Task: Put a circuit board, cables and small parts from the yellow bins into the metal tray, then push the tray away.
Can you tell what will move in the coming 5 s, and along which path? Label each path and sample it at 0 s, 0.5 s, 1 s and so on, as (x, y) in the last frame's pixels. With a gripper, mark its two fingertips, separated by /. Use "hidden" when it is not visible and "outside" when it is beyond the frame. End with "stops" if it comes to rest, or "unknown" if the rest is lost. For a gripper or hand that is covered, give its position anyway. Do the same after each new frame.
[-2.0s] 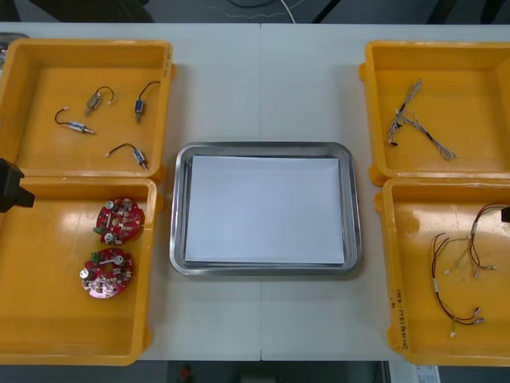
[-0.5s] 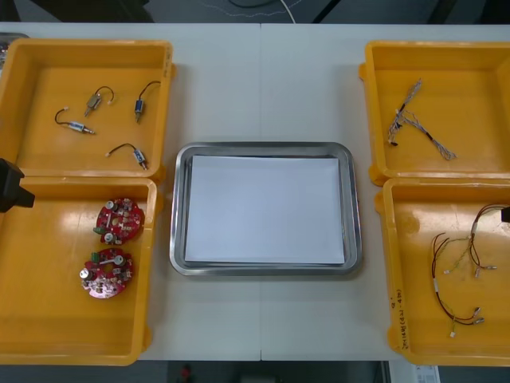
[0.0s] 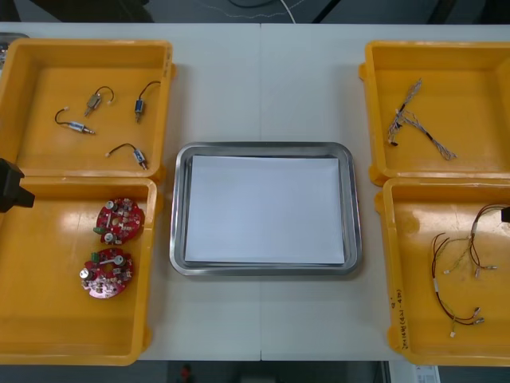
robot's left gripper: (30, 203)/outside (30, 203)/outside (30, 203)/outside (30, 203)/outside (30, 203)/outside (35, 216)/(4, 217) (54, 237)/(24, 236) (60, 253)/(31, 251) (83, 255)/(56, 253) (90, 267)/(64, 265) (90, 271)/(64, 269)
robot's right gripper: (502, 217)/outside (502, 217)/outside (502, 217)/outside (502, 217)/outside (503, 217)/outside (508, 221)/outside (508, 239)/outside (485, 231)/outside (471, 233)/(497, 240) (460, 240)/(486, 245) (460, 247)/(485, 253)

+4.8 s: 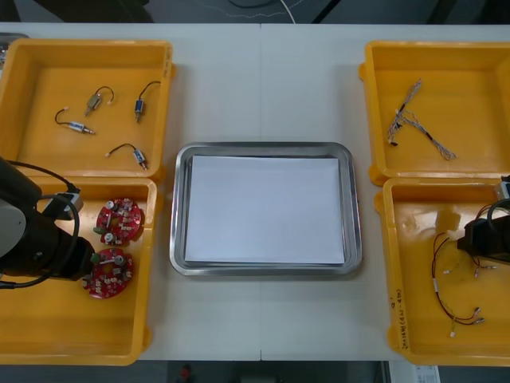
red round circuit board: (107, 273) (107, 273) (105, 272) (104, 272) (104, 270) (88, 264) (80, 252) (101, 232) (153, 211) (199, 216) (210, 231)
red, black and yellow cable: (477, 238) (477, 238) (481, 241) (485, 243) (497, 242) hidden (508, 180) (501, 189) (496, 194) (490, 202) (482, 213)
robot's left gripper: (89, 270)/(62, 267) (93, 273)/(66, 271) (94, 274)/(68, 272) (89, 271)/(83, 270) (89, 271)/(83, 270) (74, 262)/(68, 261) (49, 259)/(42, 258) (81, 223)/(75, 220) (132, 200)/(126, 197) (190, 204)/(185, 201) (198, 223)/(193, 220)
robot's right gripper: (459, 246)/(485, 251) (459, 245)/(485, 251) (465, 247)/(478, 250) (471, 247)/(471, 247) (493, 246)/(494, 246) outside outside (506, 196)/(507, 196) (501, 198)/(502, 198) (496, 208)/(497, 208) (488, 218)/(489, 218)

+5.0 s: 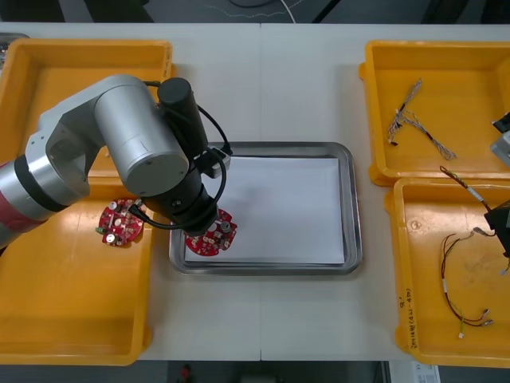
red, black and yellow cable: (482, 213) (484, 213) (484, 212) (461, 200) (413, 209) (360, 222) (324, 228) (301, 230) (291, 231) stops
robot's left gripper: (198, 223)/(193, 220) (200, 225)/(195, 221) (208, 232)/(189, 218) (211, 223)/(191, 209) (190, 190)/(166, 180) (153, 158)/(126, 152) (113, 137)/(84, 136) (84, 130)/(55, 133) (84, 122)/(57, 127) (80, 120)/(56, 127) (84, 119)/(61, 129)
robot's right gripper: (488, 218)/(489, 218) (489, 218)/(490, 218) (490, 217)/(491, 217) (471, 207)/(472, 207) (399, 211)/(400, 210) (367, 231)/(368, 231) (335, 239)/(336, 239) (304, 226)/(304, 226) (304, 228)/(304, 228) (306, 231)/(306, 230) (311, 244)/(308, 218)

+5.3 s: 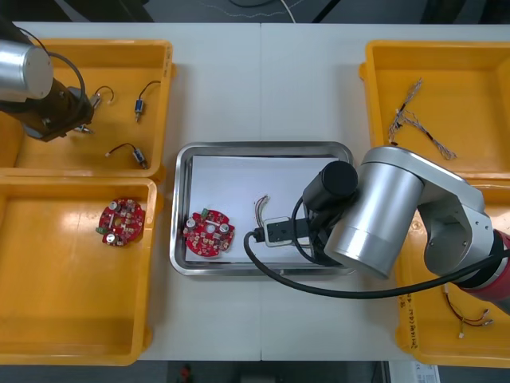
small metal solenoid with wire: (75, 124) (76, 125) (77, 126) (78, 127) (78, 127) (94, 127) (115, 128) (160, 142) (190, 158) (204, 169) (206, 174)
robot's left gripper: (89, 123)/(67, 134) (89, 124)/(69, 135) (88, 129)/(71, 139) (85, 133)/(78, 137) (85, 135)/(78, 139) (86, 127)/(77, 130) (117, 129)/(107, 131) (174, 147)/(165, 147) (201, 165)/(192, 164) (212, 177)/(204, 176) (216, 182)/(201, 180)
robot's right gripper: (318, 243)/(314, 217) (323, 232)/(319, 205) (348, 195)/(351, 165) (398, 145)/(410, 114) (451, 113)/(471, 90) (483, 119)/(506, 103) (475, 121)/(497, 109) (450, 122)/(470, 113) (432, 127)/(451, 118) (431, 139)/(449, 128) (424, 146)/(442, 136)

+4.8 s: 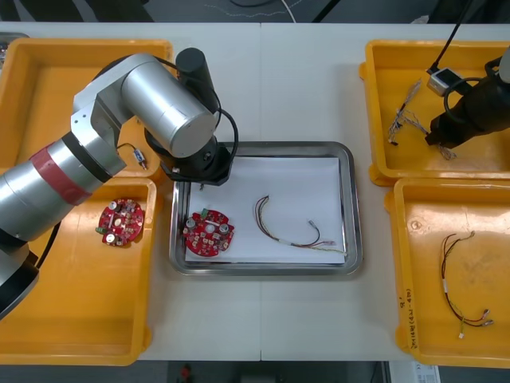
small metal solenoid with wire: hidden hidden hidden (96, 100) (96, 100) (96, 100) (96, 100) (96, 100) (96, 100) (94, 103) (89, 107)
grey twisted cable: (426, 134) (426, 134) (426, 134) (426, 134) (431, 133) (426, 134) (404, 137) (381, 141) (333, 148) (306, 160) (304, 173)
robot's left gripper: (213, 180)/(205, 179) (220, 182)/(196, 179) (214, 163)/(189, 162) (189, 131)/(162, 135) (138, 110)/(111, 118) (111, 105)/(85, 109) (105, 102)/(81, 103) (98, 105)/(76, 103) (112, 106)/(91, 105) (111, 101)/(96, 100) (105, 109)/(99, 109)
robot's right gripper: (427, 143)/(445, 133) (423, 148)/(441, 137) (420, 147)/(437, 136) (422, 148)/(439, 137) (431, 143)/(432, 143) (454, 139)/(454, 139) (461, 115)/(461, 115) (410, 128)/(410, 128) (337, 150)/(338, 150) (312, 167)/(312, 167) (311, 182)/(311, 182)

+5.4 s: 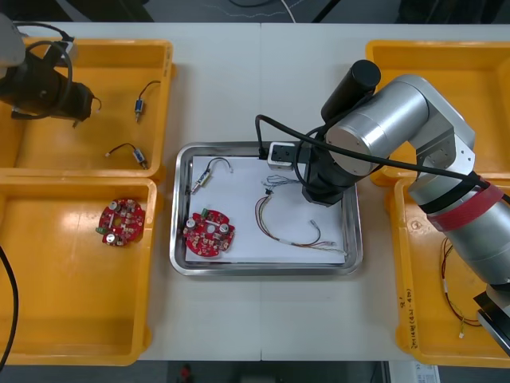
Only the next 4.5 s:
small metal solenoid with wire: (85, 111) (77, 105) (84, 103) (127, 109) (176, 138) (212, 171) (222, 185) (224, 188) stops
robot's left gripper: (90, 116)/(83, 115) (82, 111)/(76, 109) (87, 108)/(79, 107) (126, 111)/(118, 111) (179, 145)/(171, 144) (219, 174)/(212, 172) (227, 191)/(220, 190) (239, 192)/(216, 187) (228, 183)/(204, 179) (199, 152)/(172, 151)
robot's right gripper: (308, 195)/(311, 171) (313, 187)/(316, 162) (332, 178)/(334, 150) (379, 149)/(392, 121) (448, 145)/(477, 132) (482, 188)/outside (501, 214)/outside (498, 221)/outside (496, 225)/outside (487, 213)/outside

